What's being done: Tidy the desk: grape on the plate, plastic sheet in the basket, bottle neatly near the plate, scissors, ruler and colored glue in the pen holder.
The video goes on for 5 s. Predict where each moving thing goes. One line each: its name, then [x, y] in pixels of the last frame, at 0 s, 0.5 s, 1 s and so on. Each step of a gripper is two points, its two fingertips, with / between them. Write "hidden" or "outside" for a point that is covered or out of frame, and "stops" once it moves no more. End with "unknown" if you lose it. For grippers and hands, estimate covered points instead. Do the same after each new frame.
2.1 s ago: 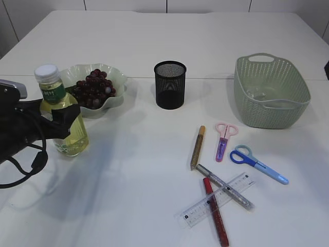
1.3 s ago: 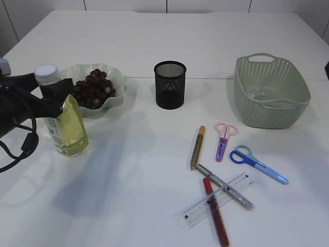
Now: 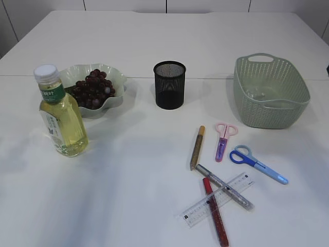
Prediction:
robot's right gripper: outside outside [298, 95]/[322, 87] [277, 128]/[295, 117] [269, 156]/[282, 144] [262, 158]/[275, 147] [257, 160]/[270, 150] [252, 162]/[265, 151] [251, 161]/[262, 148] [251, 160]/[262, 149] [249, 165]/[260, 154]

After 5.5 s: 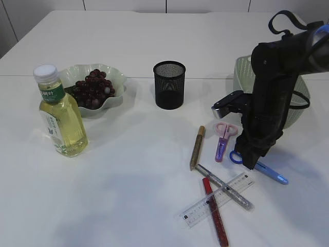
robot's right gripper: [248, 166]/[259, 155] [249, 168]/[259, 157] [248, 169]/[259, 158] [249, 170]/[260, 159] [250, 172]/[261, 162] [249, 171]/[260, 161] [250, 172]/[261, 162] [250, 172]/[261, 162] [252, 171]/[260, 162] stops

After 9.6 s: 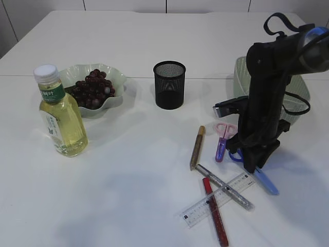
blue scissors: [253, 169] [253, 165] [250, 161] [249, 161] [249, 161] [249, 161] [248, 162] [250, 161] [254, 159] [248, 119] [218, 77]
robot's right gripper: [250, 170]/[257, 166] [249, 167]/[257, 163] [246, 163]/[254, 159] [243, 161]/[253, 157] [243, 164]/[253, 161] [244, 164]/[252, 161] [245, 165]/[252, 162] [245, 164]/[253, 162] [249, 161]/[257, 158] [246, 124]/[254, 122] [210, 83]/[218, 80]

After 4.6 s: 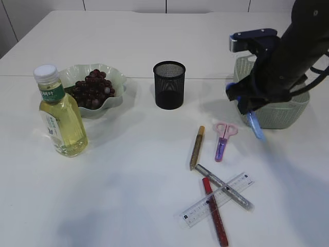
blue scissors: [246, 108] [208, 66] [196, 53] [183, 39] [173, 32] [172, 42] [171, 50] [169, 59] [168, 67] [170, 75] [172, 83]
robot's right gripper: [241, 109]/[249, 106] [204, 69]/[212, 66] [191, 22]/[200, 20] [177, 24]/[185, 22] [171, 33]/[178, 31] [169, 40]/[176, 38] [168, 50]/[175, 48] [166, 57]/[173, 55] [164, 61]/[176, 58] [167, 49]/[180, 47] [175, 58]/[190, 57]

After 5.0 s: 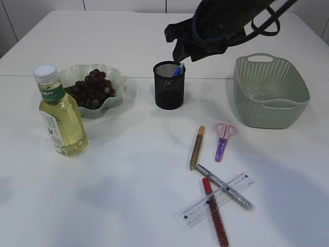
robot's right gripper: [176, 59]/[191, 59] [201, 90]/[218, 89] [213, 95]/[232, 97] [222, 108]/[240, 110] [222, 129]/[239, 130] [219, 133]/[236, 135] [215, 129]/[231, 132] [215, 136]/[231, 139] [213, 142]/[229, 145] [213, 144]/[229, 147] [214, 147]/[229, 149]

